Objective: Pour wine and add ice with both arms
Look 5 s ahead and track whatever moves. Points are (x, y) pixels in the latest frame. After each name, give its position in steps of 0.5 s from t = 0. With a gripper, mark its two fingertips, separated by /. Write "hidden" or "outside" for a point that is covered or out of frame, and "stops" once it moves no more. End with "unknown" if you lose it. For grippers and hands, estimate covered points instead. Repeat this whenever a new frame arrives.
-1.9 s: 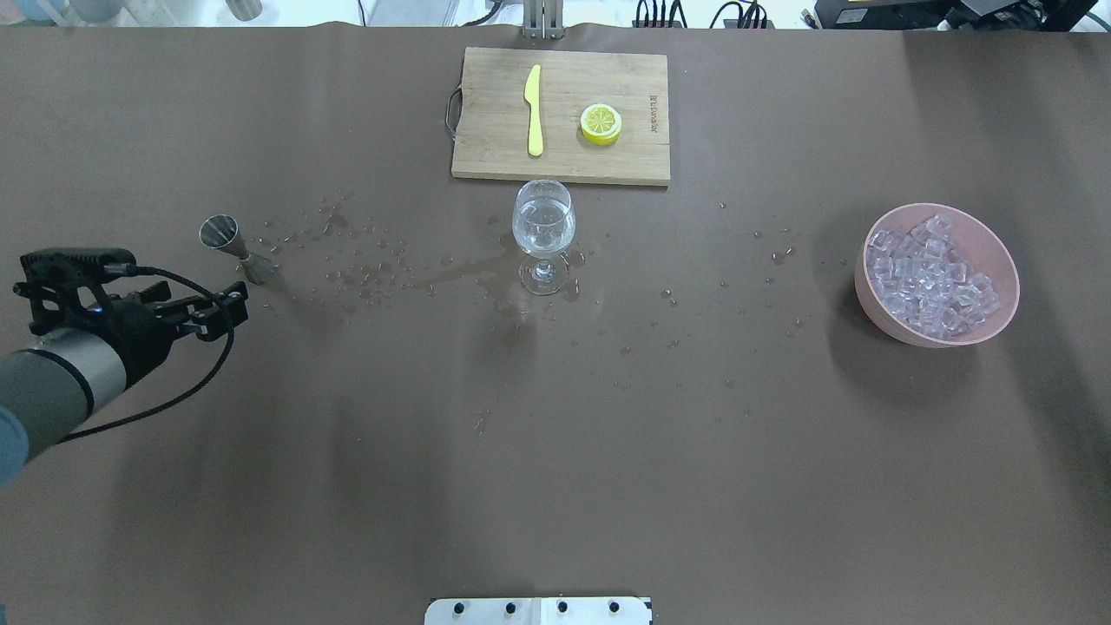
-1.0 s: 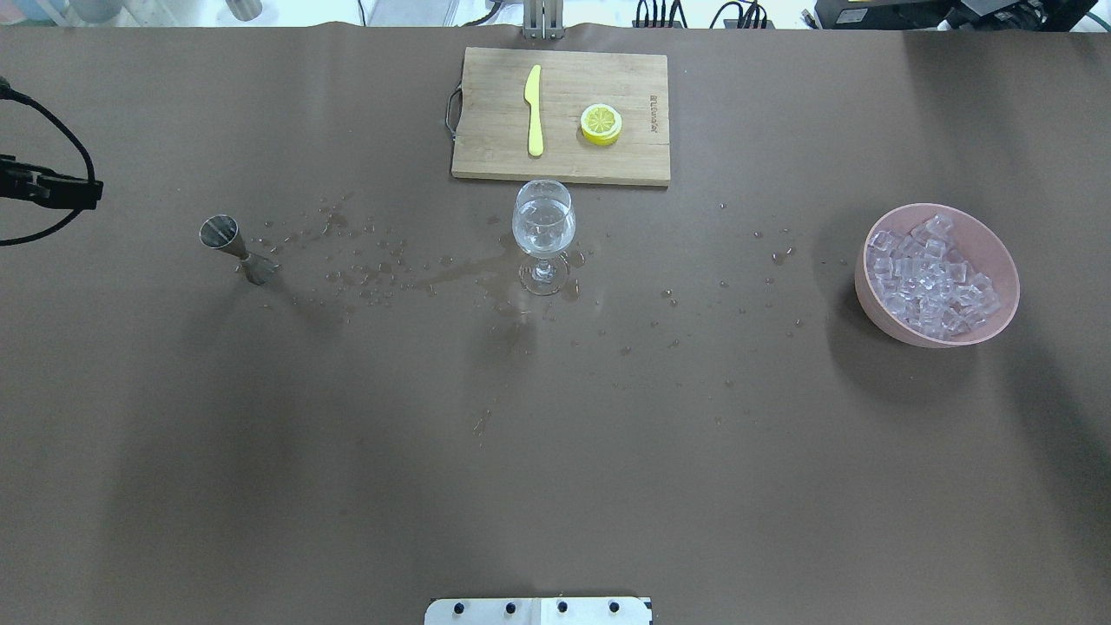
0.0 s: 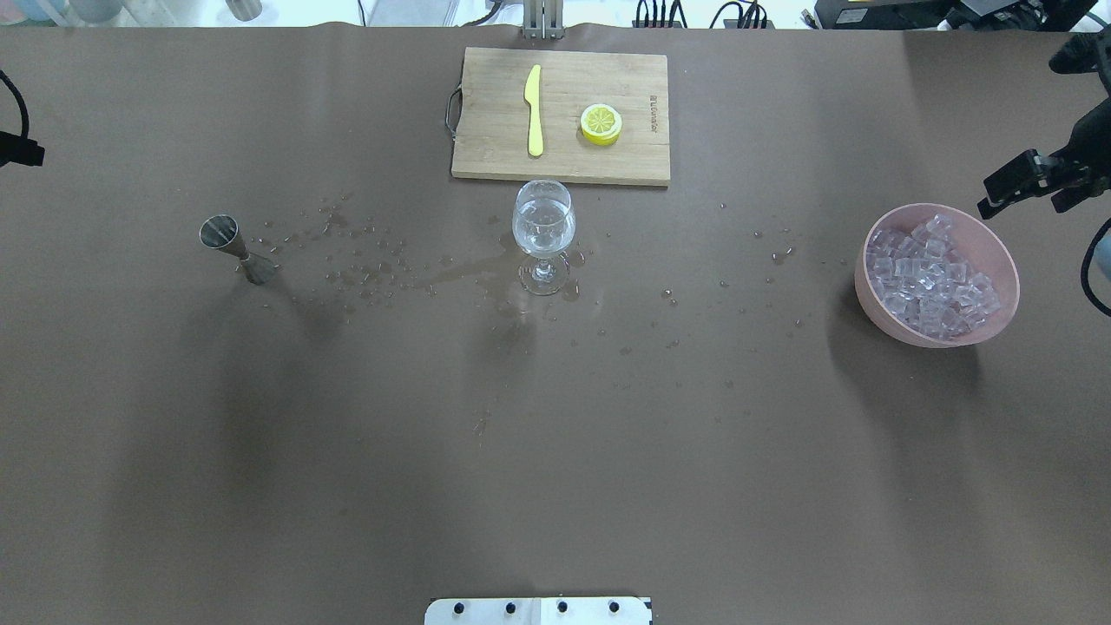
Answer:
clear ice cube: (929, 290) (929, 290) (929, 290) (929, 290) (929, 290) (929, 290) (929, 290) (928, 286) (920, 255) (897, 206) (812, 167)
robot's left gripper: outside/(38, 156) outside/(44, 150) outside/(45, 149) outside/(46, 148) outside/(46, 148) outside/(48, 145) outside/(49, 145) outside/(51, 144) outside/(50, 144) outside/(24, 150) outside
robot's right gripper: (982, 214)/(1049, 207) (948, 249)/(1016, 247) (914, 277)/(976, 259) (913, 287)/(963, 256) (904, 281)/(951, 251) (913, 290)/(955, 265) (915, 294)/(949, 274) (920, 292)/(937, 282) (921, 257)/(936, 250) (895, 208)/(911, 201) (815, 174)/(834, 173)

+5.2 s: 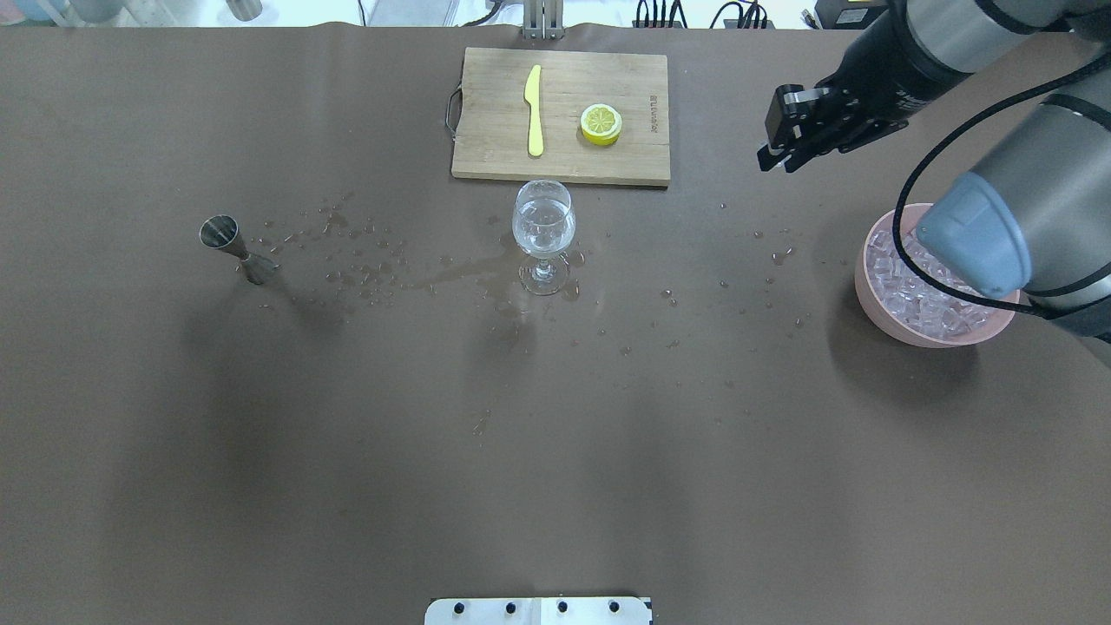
clear ice cube: (764, 158) (631, 202) (578, 208) (545, 210) (544, 215) stops
robot's right gripper: (770, 168)/(790, 168) (633, 206)/(654, 208) (561, 219)/(582, 221) (537, 208)/(558, 210) (529, 201)/(550, 203) (520, 197)/(558, 201) (527, 160)/(601, 172) (701, 92)/(769, 111) (932, 89)/(999, 85) (1064, 162)/outside outside

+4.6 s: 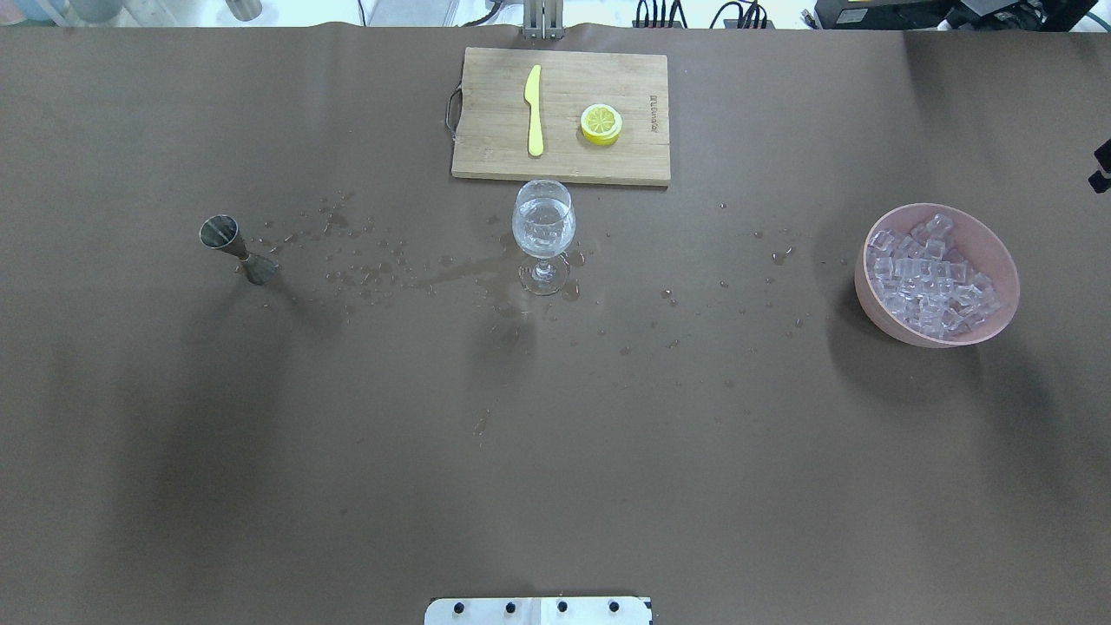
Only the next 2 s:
robot's right gripper: (1087, 185)/outside outside outside stops

